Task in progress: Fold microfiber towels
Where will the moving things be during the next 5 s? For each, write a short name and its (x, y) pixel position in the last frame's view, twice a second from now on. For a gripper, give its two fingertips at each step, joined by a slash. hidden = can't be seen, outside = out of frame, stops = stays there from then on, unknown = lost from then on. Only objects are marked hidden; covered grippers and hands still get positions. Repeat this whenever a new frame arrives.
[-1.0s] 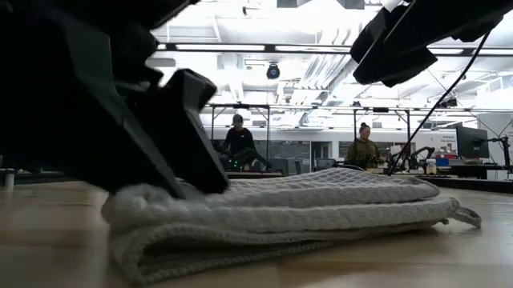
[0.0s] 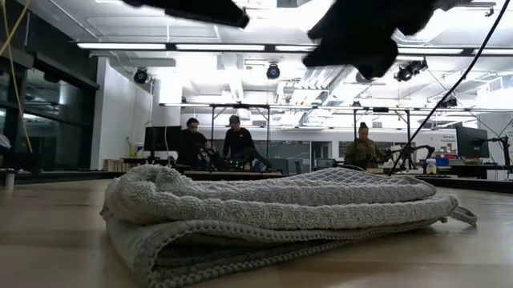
robot's left gripper: (250, 4)/outside outside (148, 3)/outside (129, 12)/outside (127, 18)/(110, 1) (126, 19)/(110, 1) (125, 19)/outside (125, 18)/outside (125, 18)/outside (125, 15)/outside outside
robot's right gripper: (315, 38)/(309, 61) outside outside outside outside outside outside outside outside outside outside

